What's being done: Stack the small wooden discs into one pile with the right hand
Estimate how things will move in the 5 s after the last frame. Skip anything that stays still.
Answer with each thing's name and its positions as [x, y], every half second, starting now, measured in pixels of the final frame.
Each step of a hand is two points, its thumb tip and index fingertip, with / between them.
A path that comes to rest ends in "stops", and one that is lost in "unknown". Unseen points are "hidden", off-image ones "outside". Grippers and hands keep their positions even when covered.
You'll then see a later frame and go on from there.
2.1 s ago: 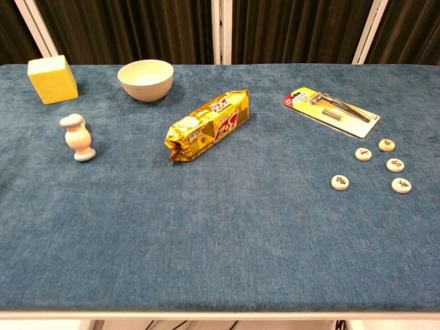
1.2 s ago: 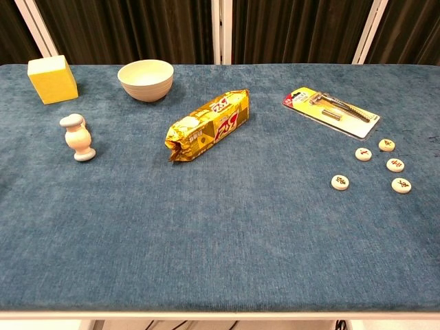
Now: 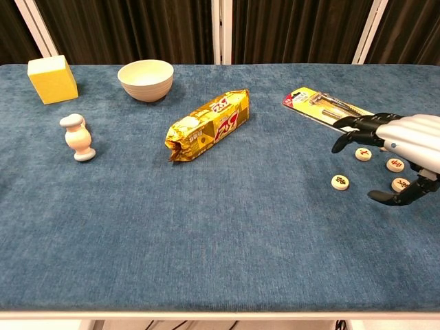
wooden disc with black character: [340, 182] [340, 182] [343, 185] [357, 184] [382, 176] [402, 183] [406, 182] stops
white and black robot hand: [369, 195]/[333, 151] [355, 196]/[329, 170] [352, 196]/[335, 178] [362, 192]/[349, 178] [388, 184]/[373, 170] [407, 191]/[393, 178] [411, 190]/[396, 175] [414, 186]/[392, 164] [414, 166]/[389, 137] [395, 158]/[372, 128] [377, 162]/[360, 139]

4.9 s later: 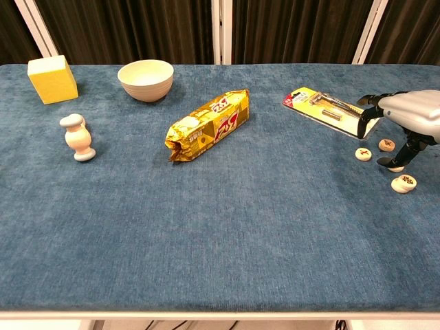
wooden disc with red character: [363, 154] [363, 154] [365, 154] [390, 149] [414, 164] [412, 175] stops
white and black robot hand: [378, 161]/[360, 138] [372, 164]/[359, 144] [370, 163]/[361, 147] [395, 156]/[385, 142] [420, 172]/[408, 157] [419, 183]/[406, 168] [418, 186]/[405, 171] [423, 181]/[403, 162] [432, 171]/[404, 145] [439, 165]/[403, 145] [439, 158]/[393, 159]

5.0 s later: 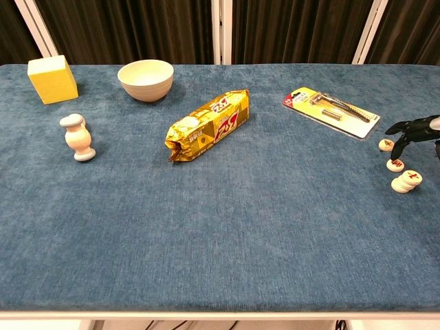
wooden disc with red character: [395, 165] [397, 165] [405, 158] [405, 158] [405, 158] [404, 158] [404, 158] [405, 159] [406, 158] [411, 151] [416, 159]
white and black robot hand: [439, 158]/[393, 159] [438, 170]/[391, 164] [439, 177]/[415, 166] [439, 167]/[416, 146] [434, 169]/[412, 145] [420, 170]/[404, 150] [413, 168]/[399, 151] [413, 167]/[400, 151] [411, 165]/[400, 151] [416, 158]/[404, 144] [423, 166]/[408, 151]

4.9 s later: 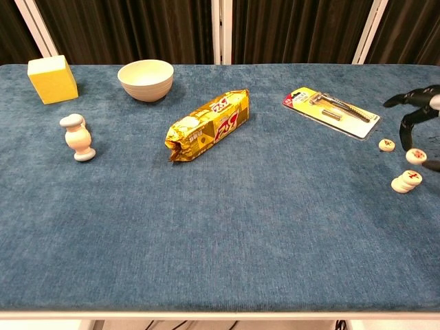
wooden disc with red character: [416, 157] [417, 166] [418, 172] stops
white and black robot hand: [423, 164]/[408, 149] [424, 173]/[409, 159] [424, 179]/[409, 165] [424, 180]/[409, 167] [425, 183]/[404, 165] [437, 152]/[413, 129] [415, 149]/[396, 128] [395, 154]/[383, 137] stops

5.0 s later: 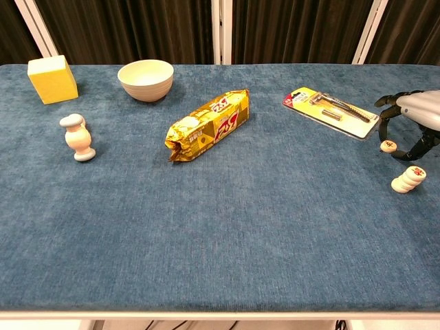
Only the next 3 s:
wooden disc with black character: [388, 146] [391, 146] [411, 153] [422, 161] [420, 168] stops
white and black robot hand: [393, 154]/[383, 140] [395, 153]/[387, 140] [417, 160]/[404, 147] [429, 169]/[414, 155] [427, 176]/[412, 161] stops

